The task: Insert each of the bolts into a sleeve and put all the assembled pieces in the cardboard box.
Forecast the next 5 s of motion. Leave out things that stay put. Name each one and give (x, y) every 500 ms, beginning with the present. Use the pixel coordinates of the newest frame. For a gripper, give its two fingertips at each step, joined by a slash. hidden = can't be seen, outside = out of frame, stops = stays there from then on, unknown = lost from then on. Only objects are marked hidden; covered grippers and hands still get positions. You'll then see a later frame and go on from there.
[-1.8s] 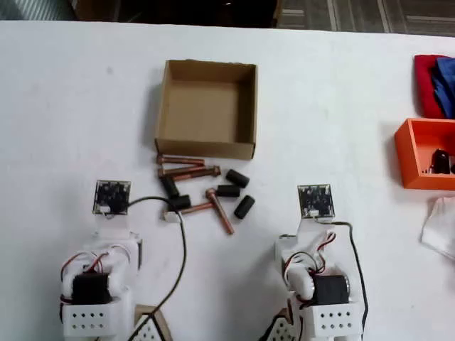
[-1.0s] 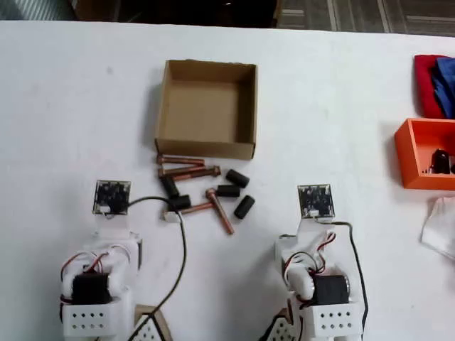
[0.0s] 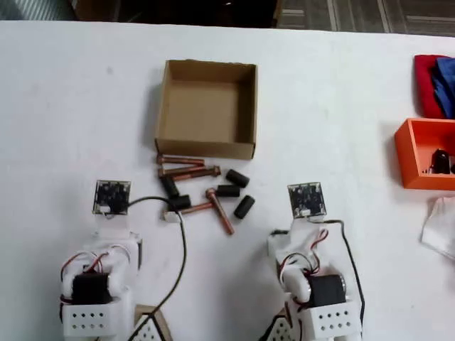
right gripper: (285, 232)/(292, 230) (274, 193)/(282, 190) (285, 161)/(304, 157) (276, 162)/(301, 158) (250, 185)/(276, 180) (239, 209)/(263, 197) (236, 215)/(258, 200) (237, 216)/(256, 200) (248, 219)/(263, 204) (262, 222)/(276, 211) (271, 224)/(284, 214)

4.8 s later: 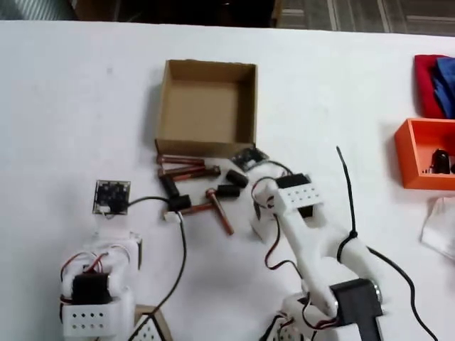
left gripper: (116, 240)/(122, 240) (116, 240)/(122, 240) (116, 240)/(122, 240) (116, 240)/(122, 240) (116, 240)/(122, 240) (116, 240)/(122, 240) (116, 240)/(122, 240) (104, 212)/(111, 213) (88, 177)/(96, 179) (157, 178)/(168, 183) (188, 185)/(203, 195)
right gripper: (271, 224)/(284, 215) (272, 224)/(284, 214) (272, 224)/(284, 214) (272, 223)/(284, 213) (278, 220)/(290, 210) (291, 216)/(304, 208) (302, 214)/(315, 207) (310, 208)/(323, 202) (318, 199)/(333, 194) (324, 201)/(338, 197) (341, 203)/(356, 201)

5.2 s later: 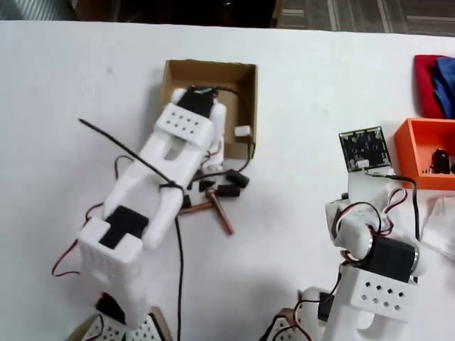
copper bolt: (188, 210) (188, 210) (188, 210) (188, 210) (188, 210) (188, 210) (187, 210) (182, 212) (177, 213) (179, 217) (172, 215)
left gripper: (184, 179)/(202, 190) (195, 198)/(213, 210) (171, 221)/(194, 228) (170, 217)/(190, 231) (169, 214)/(186, 234) (171, 211)/(183, 233) (169, 210)/(177, 228) (164, 211)/(169, 227) (158, 214)/(161, 226) (159, 216)/(161, 226) (152, 212)/(153, 222)

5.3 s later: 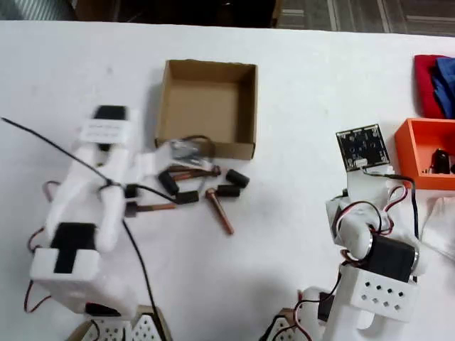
copper bolt: (151, 208) (122, 188) stops
left gripper: (131, 206)/(131, 216) (103, 190)/(107, 199) (102, 188)/(105, 198) (101, 186)/(104, 197) (102, 189)/(116, 191) (106, 197)/(135, 183) (114, 212)/(144, 181) (110, 206)/(135, 167) (113, 210)/(136, 175) (115, 200)/(131, 184) (111, 189)/(123, 185)
right gripper: (342, 199)/(357, 196) (342, 198)/(357, 195) (338, 196)/(352, 193) (333, 195)/(348, 191) (326, 192)/(341, 188) (318, 188)/(332, 183) (303, 174)/(317, 168) (298, 170)/(313, 165) stops

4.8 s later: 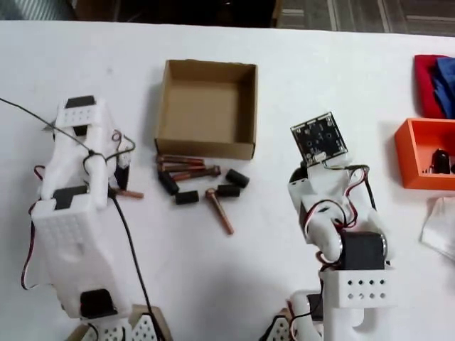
copper bolt: (120, 192) (122, 186) (122, 186) (123, 185) (124, 182) (123, 178) (123, 174) (123, 171) (124, 172) (122, 177) (124, 184)
left gripper: (113, 196)/(124, 190) (107, 178)/(122, 177) (106, 175)/(121, 172) (111, 183)/(126, 180) (116, 181)/(127, 179) (116, 174)/(128, 172) (116, 167)/(128, 165) (116, 162)/(128, 160) (116, 163)/(128, 161) (115, 169)/(126, 167) (117, 171)/(128, 170)

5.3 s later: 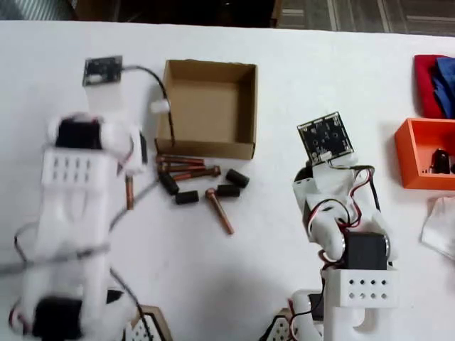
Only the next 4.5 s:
black sleeve: hidden (296, 173) (253, 164) (243, 160) (247, 159) (247, 160) (246, 162) (245, 163) (252, 164) (259, 166)
copper bolt: (129, 185) (130, 158) (137, 145) (183, 136) (223, 123) (239, 127) (242, 135) (243, 152) (251, 159) (259, 160)
left gripper: (124, 167)/(134, 167) (122, 148)/(136, 146) (123, 137)/(139, 133) (163, 121)/(181, 119) (206, 105)/(224, 108) (225, 108)/(243, 112) (229, 118)/(246, 122) (232, 142)/(249, 148) (209, 133)/(228, 139) (169, 109)/(189, 112)
right gripper: (304, 170)/(318, 164) (288, 165)/(302, 158) (242, 160)/(259, 153) (233, 158)/(251, 151) (236, 157)/(255, 151) (236, 157)/(254, 151) (235, 159)/(253, 152) (235, 159)/(254, 153) (242, 159)/(261, 154) (250, 159)/(268, 155)

